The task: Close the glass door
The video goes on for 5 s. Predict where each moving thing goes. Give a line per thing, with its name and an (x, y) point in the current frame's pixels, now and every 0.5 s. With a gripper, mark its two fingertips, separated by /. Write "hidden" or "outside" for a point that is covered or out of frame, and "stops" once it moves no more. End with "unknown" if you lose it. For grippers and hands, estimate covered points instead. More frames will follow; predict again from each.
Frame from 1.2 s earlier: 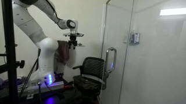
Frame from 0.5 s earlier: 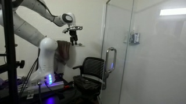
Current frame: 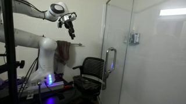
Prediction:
robot gripper: (74, 37)/(72, 39) (76, 38)/(75, 39) (79, 35)/(75, 34) (83, 29)/(74, 28) (88, 23)/(77, 26) (93, 19)/(82, 24) (99, 17)/(90, 23) (104, 16)/(98, 22) (108, 18)/(103, 24) (112, 21)/(107, 27) (116, 23)/(111, 29)

